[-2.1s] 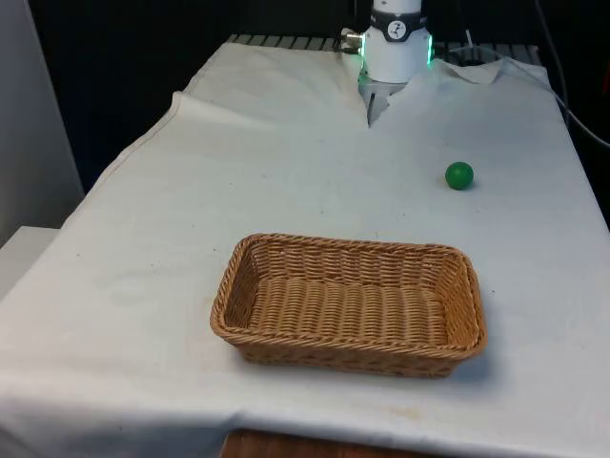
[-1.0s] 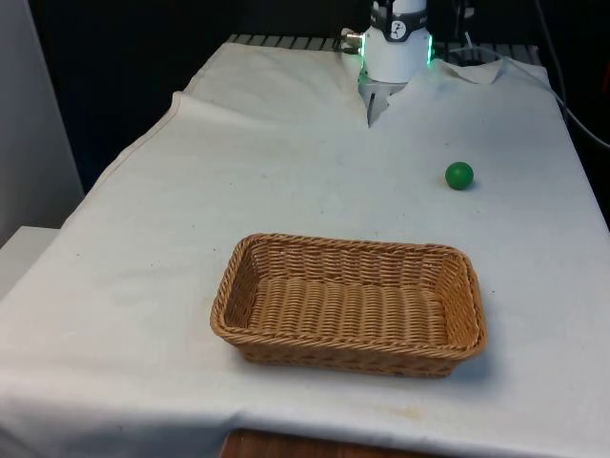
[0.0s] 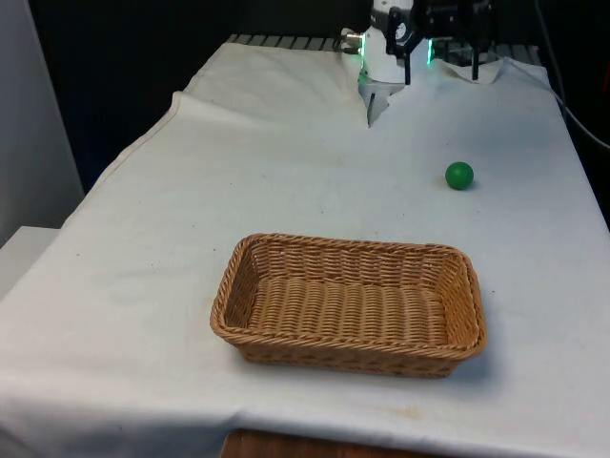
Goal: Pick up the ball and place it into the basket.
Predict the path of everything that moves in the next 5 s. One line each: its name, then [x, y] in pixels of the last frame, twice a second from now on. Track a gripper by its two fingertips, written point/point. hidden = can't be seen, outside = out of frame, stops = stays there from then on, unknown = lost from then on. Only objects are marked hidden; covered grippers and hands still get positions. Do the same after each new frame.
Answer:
green ball: [459, 176] [459, 176] [459, 176] [459, 176] [459, 176] [460, 176] [468, 167] [477, 155] [486, 144] [484, 121] [476, 97]
black robot gripper: [408, 83]/[475, 78] [425, 106]/[491, 101] [445, 127]/[509, 125] [444, 144]/[507, 143] [445, 165]/[505, 164] [445, 174]/[504, 174] [452, 169]/[504, 169] [460, 161]/[504, 160] [469, 153]/[503, 152] [466, 130]/[502, 129] [458, 107]/[496, 106]

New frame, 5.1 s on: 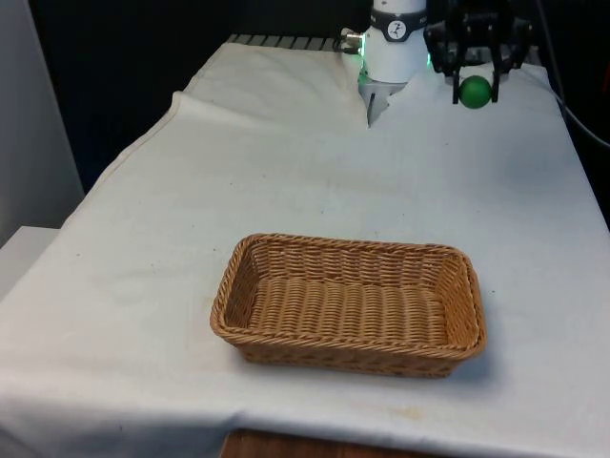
green ball: [475, 93] [447, 93] [420, 93] [407, 116] [396, 153] [383, 200] [371, 248] [368, 259] [365, 271] [364, 278] [365, 280]
black robot gripper: [456, 102]/[495, 101] [427, 103]/[468, 102] [398, 104]/[441, 103] [385, 128]/[429, 127] [374, 164]/[418, 165] [361, 209]/[406, 212] [349, 258]/[394, 260] [344, 267]/[403, 269] [339, 276]/[412, 278] [342, 265]/[425, 266] [357, 224]/[444, 223]

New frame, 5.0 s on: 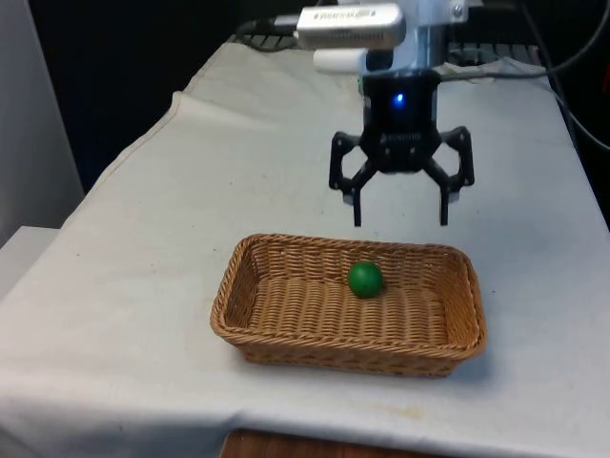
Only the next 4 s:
black robot gripper: [357, 224]/[444, 223] [363, 180]/[451, 177] [368, 137]/[458, 131] [370, 104]/[458, 98] [371, 74]/[457, 67] [374, 62]/[457, 60] [371, 60]/[450, 58] [364, 59]/[440, 58] [354, 52]/[425, 53]

